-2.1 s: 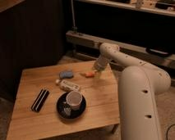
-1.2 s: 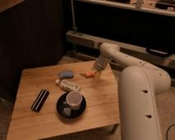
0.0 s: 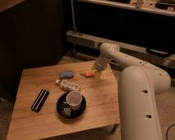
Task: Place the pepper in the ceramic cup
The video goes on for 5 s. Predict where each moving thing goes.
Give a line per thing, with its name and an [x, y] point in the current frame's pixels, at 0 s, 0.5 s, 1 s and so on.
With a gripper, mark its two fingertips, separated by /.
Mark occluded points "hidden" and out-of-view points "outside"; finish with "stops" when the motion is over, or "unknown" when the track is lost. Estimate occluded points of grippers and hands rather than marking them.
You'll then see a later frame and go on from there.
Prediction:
robot's right gripper: [93, 81]/[91, 70] [94, 79]/[92, 68] [92, 77]/[91, 66] [90, 76]/[88, 65] [88, 78]/[85, 68] [88, 80]/[86, 69] [87, 80]/[85, 69] [87, 80]/[85, 69] [86, 79]/[85, 71] stops

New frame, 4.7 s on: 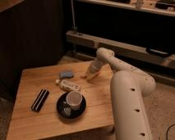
orange pepper with green stem: [91, 75] [91, 75] [92, 75] [91, 72] [88, 68] [85, 70] [85, 72] [86, 73] [88, 74] stops
robot's right gripper: [87, 80]/[85, 72] [87, 79]/[85, 73] [87, 78]/[86, 74] [86, 74]/[85, 69] [84, 71]/[82, 67] [82, 74]/[79, 70] [83, 76]/[80, 72] [83, 77]/[80, 73] [84, 77]/[83, 75] stops

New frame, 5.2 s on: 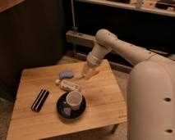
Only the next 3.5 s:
orange pepper with green stem: [87, 75] [81, 81] [75, 83] [72, 88] [69, 92] [67, 95] stops
robot's right gripper: [83, 77]/[82, 75] [76, 84]/[75, 83] [70, 85]/[69, 83] [65, 88]/[63, 86] [63, 96]/[61, 94] [65, 99]/[63, 98] [65, 98]/[63, 96] [66, 101]/[60, 93]

